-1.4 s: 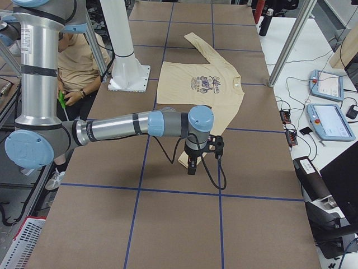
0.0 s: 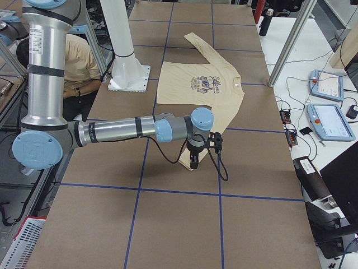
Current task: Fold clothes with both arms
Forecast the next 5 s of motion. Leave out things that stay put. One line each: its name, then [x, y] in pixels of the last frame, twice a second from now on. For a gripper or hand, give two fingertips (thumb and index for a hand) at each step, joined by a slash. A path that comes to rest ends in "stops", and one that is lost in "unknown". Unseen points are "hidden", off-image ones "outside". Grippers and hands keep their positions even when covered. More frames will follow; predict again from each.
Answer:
pale yellow long-sleeve shirt: [204, 91] [204, 91] [204, 91] [204, 91] [204, 91] [204, 91] [204, 91] [203, 88] [203, 85] [202, 82] [202, 81]
hand on the left: outside outside outside outside outside [32, 84]/[30, 90] [32, 82]/[31, 89] [30, 84]/[30, 91] [27, 86]/[28, 93] [25, 87]/[26, 96] [30, 81]/[29, 84]
robot's right gripper: [192, 149]/[193, 166] [194, 154]/[193, 170] [192, 158]/[190, 174] [192, 160]/[191, 175] [192, 161]/[191, 175] [192, 161]/[191, 175] [192, 164]/[191, 172] [198, 152]/[198, 153] [213, 103]/[213, 103] [212, 64]/[212, 64] [208, 49]/[208, 49]

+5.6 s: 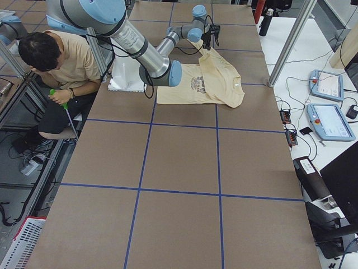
hand on the left: [37, 72]/[34, 68] [38, 73]/[34, 69] [38, 73]/[35, 69] [38, 76]/[37, 74] [38, 86]/[42, 91] [40, 85]/[42, 91] [42, 84]/[47, 91] [45, 83]/[52, 91] [46, 84]/[55, 92] [45, 86]/[53, 93] [44, 88]/[51, 94]
robot's left gripper: outside [201, 0]/[197, 3] [199, 12]/[195, 16] [194, 24]/[191, 28] [193, 30]/[191, 33] [193, 32]/[192, 34] [193, 33]/[192, 35] [192, 34]/[192, 34] [201, 39]/[201, 39] [207, 49]/[207, 49] [211, 62]/[211, 62]
robot's right gripper: [209, 49]/[209, 50] [214, 44]/[212, 51] [218, 54]/[214, 64] [216, 72]/[211, 83] [216, 80]/[210, 91] [215, 81]/[209, 92] [215, 81]/[209, 92] [215, 82]/[209, 93] [217, 92]/[210, 103] [219, 107]/[213, 120] [218, 119]/[213, 133]

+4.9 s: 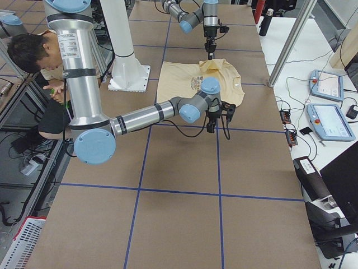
hand on the left: [44, 88]/[51, 94] [44, 89]/[52, 95] [45, 89]/[52, 95] [45, 88]/[53, 95] [44, 88]/[53, 94] [46, 87]/[54, 93] [50, 86]/[57, 92] [55, 84]/[60, 90] [58, 83]/[62, 89] stops
robot's left gripper: [210, 60]/[210, 60] [210, 72]/[210, 72] [208, 76]/[208, 76] [208, 79]/[211, 79] [202, 67]/[207, 68] [199, 55]/[201, 55] [199, 50]/[201, 51] [200, 50]/[201, 51] [200, 50]/[201, 52] [199, 51]/[201, 52] [185, 54]/[187, 57]
robot's right gripper: [218, 118]/[213, 131] [217, 122]/[212, 136] [217, 124]/[212, 137] [218, 122]/[213, 136] [208, 107]/[202, 119] [187, 94]/[179, 104] [166, 92]/[157, 101] [161, 97]/[153, 105] [160, 100]/[155, 106] [158, 102]/[158, 102] [158, 100]/[158, 100]

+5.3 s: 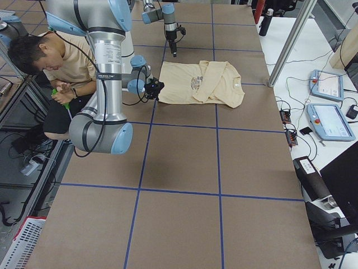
pale yellow long-sleeve shirt: [200, 83] [200, 83] [200, 83] [200, 83] [198, 82] [196, 81] [194, 80] [197, 79] [204, 79] [210, 78] [213, 81]
hand on the left: [58, 85]/[62, 91] [58, 85]/[63, 90] [58, 84]/[64, 90] [58, 84]/[63, 89] [57, 84]/[63, 89] [56, 85]/[63, 89] [54, 86]/[62, 90] [53, 86]/[61, 90] [55, 85]/[62, 88] [58, 84]/[63, 86] [48, 102]/[56, 102]
robot's left gripper: [173, 54]/[175, 58] [164, 58]/[166, 62] [163, 60]/[165, 63] [164, 62]/[165, 63] [164, 61]/[164, 61] [161, 56]/[161, 56] [158, 48]/[158, 48] [172, 48]/[172, 48] [195, 48]/[195, 48] [208, 43]/[208, 43] [218, 51]/[218, 51]
robot's right gripper: [158, 100]/[158, 100] [158, 101]/[158, 101] [158, 101]/[158, 101] [158, 101]/[158, 101] [158, 101]/[158, 101] [154, 97]/[154, 97] [152, 90]/[152, 90] [168, 90]/[168, 90] [198, 89]/[198, 89] [219, 91]/[219, 91] [229, 98]/[229, 98]

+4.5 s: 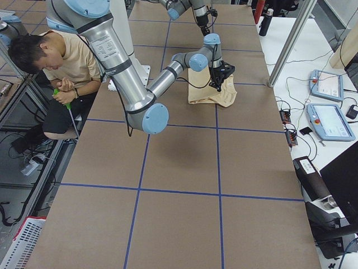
hand on the left: [58, 84]/[63, 86] [47, 102]/[56, 102] [46, 118]/[51, 121] [46, 121]/[49, 125] [45, 121]/[49, 125] [46, 121]/[49, 125] [46, 121]/[50, 124] [47, 120]/[50, 122] [50, 120]/[52, 123] [57, 122]/[56, 126] [61, 123]/[59, 128]
hand on the right: [56, 93]/[54, 98] [59, 96]/[57, 101] [54, 91]/[52, 95] [52, 87]/[50, 91] [50, 84]/[49, 88] [50, 83]/[48, 87] [52, 88]/[50, 92] [54, 92]/[52, 97] [55, 95]/[53, 100] [51, 96]/[49, 101] [49, 94]/[47, 99]
robot's left gripper: [209, 44]/[209, 44] [219, 52]/[219, 52] [223, 56]/[223, 56] [225, 57]/[225, 58] [226, 55]/[228, 57] [227, 52]/[229, 53] stops
robot's right gripper: [219, 92]/[219, 92] [229, 98]/[229, 98] [233, 102]/[233, 102] [234, 102]/[233, 104] [239, 92]/[233, 100] [226, 90]/[218, 99] [209, 96]/[199, 105] [202, 99]/[192, 108] [199, 97]/[190, 105] [198, 98]/[193, 102] [195, 98]/[195, 98]

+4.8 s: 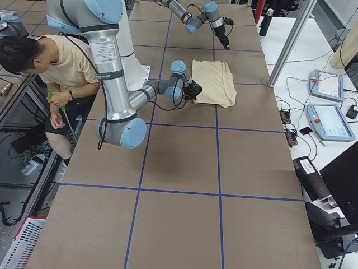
pale yellow long-sleeve shirt: [214, 83] [214, 83] [214, 83] [214, 83] [214, 83] [212, 83] [205, 85] [197, 86] [186, 89] [180, 90] [180, 90]
hand on the right: [49, 96]/[48, 101] [49, 92]/[47, 97] [49, 89]/[47, 94] [54, 93]/[52, 98] [60, 97]/[58, 101] [63, 99]/[61, 103] [61, 96]/[59, 101] [56, 94]/[54, 99] [49, 90]/[47, 95] [45, 89]/[43, 94] [45, 90]/[43, 95]
robot's left gripper: [226, 49]/[229, 51] [226, 50]/[228, 51] [226, 50]/[228, 51] [225, 50]/[228, 51] [226, 50]/[228, 51] [226, 50]/[228, 51] [225, 50]/[228, 51] [223, 51]/[225, 52] [218, 50]/[220, 50] [205, 54]/[208, 54] [188, 63]/[191, 65]
robot's right gripper: [196, 99]/[195, 99] [194, 97]/[194, 97] [195, 99]/[193, 101] [198, 98]/[191, 104] [198, 99]/[193, 103] [196, 101]/[196, 101] [190, 95]/[190, 95] [158, 90]/[158, 90] [143, 88]/[138, 91] [155, 81]/[145, 89] [177, 75]/[167, 84]

